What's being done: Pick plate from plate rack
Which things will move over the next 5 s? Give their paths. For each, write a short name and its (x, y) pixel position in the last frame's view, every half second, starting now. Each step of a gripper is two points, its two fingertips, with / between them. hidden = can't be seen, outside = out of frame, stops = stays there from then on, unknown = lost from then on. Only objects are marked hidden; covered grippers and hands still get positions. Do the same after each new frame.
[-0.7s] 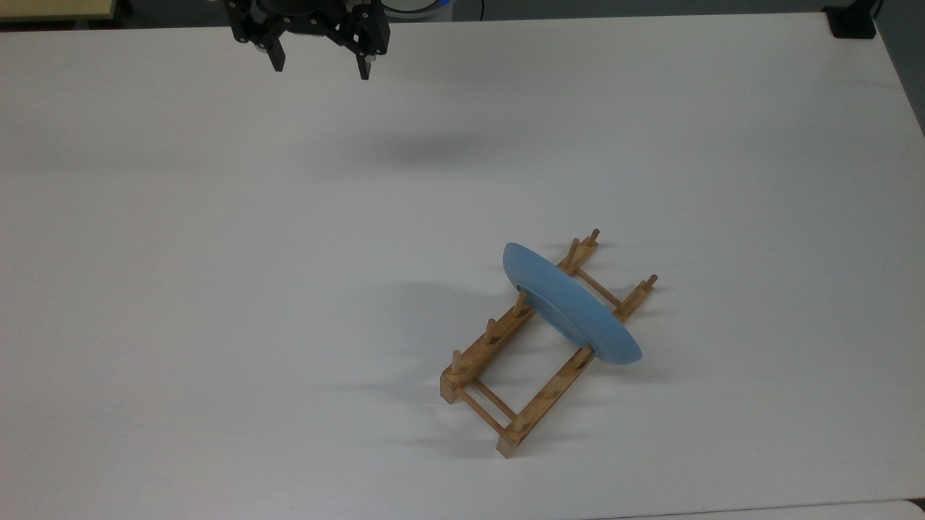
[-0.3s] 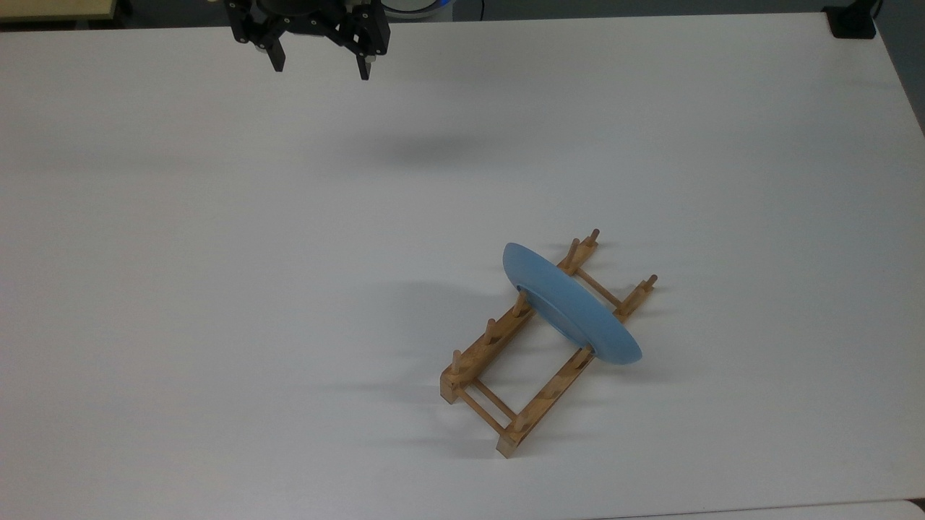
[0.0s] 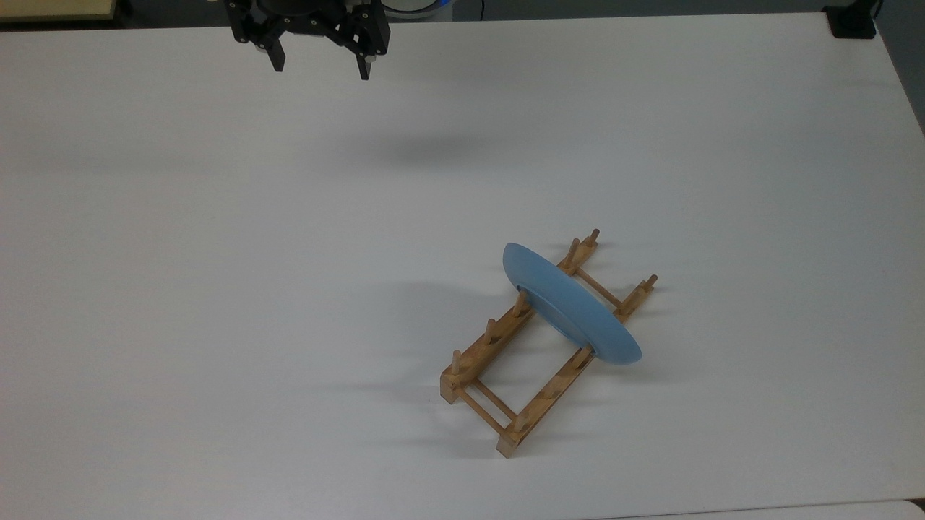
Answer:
blue plate: (572, 303) (572, 303) (572, 303) (572, 303) (572, 303) (572, 303) (572, 303) (576, 308) (582, 319) (580, 314) (591, 299)
gripper: (284, 66)/(362, 74) (284, 67)/(363, 75) (280, 74)/(359, 83) (290, 123)/(378, 131) (404, 183)/(489, 182) (488, 231)/(553, 234) (514, 263)/(559, 267) (525, 278)/(548, 281) (534, 280)/(539, 281) (533, 278)/(538, 279) (532, 251)/(538, 253)

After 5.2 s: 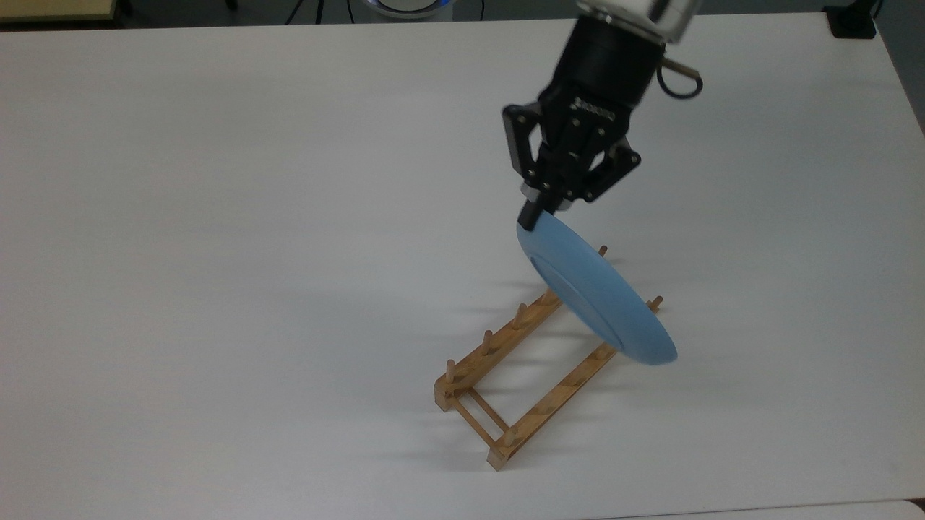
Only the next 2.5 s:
blue plate: (597, 287) (505, 242) (393, 182) (337, 186) (335, 206) (331, 207)
gripper: (528, 231)/(535, 233) (420, 191)/(427, 193) (310, 157)/(317, 157) (264, 173)/(269, 173) (267, 203)/(272, 203) (236, 198)/(281, 193)

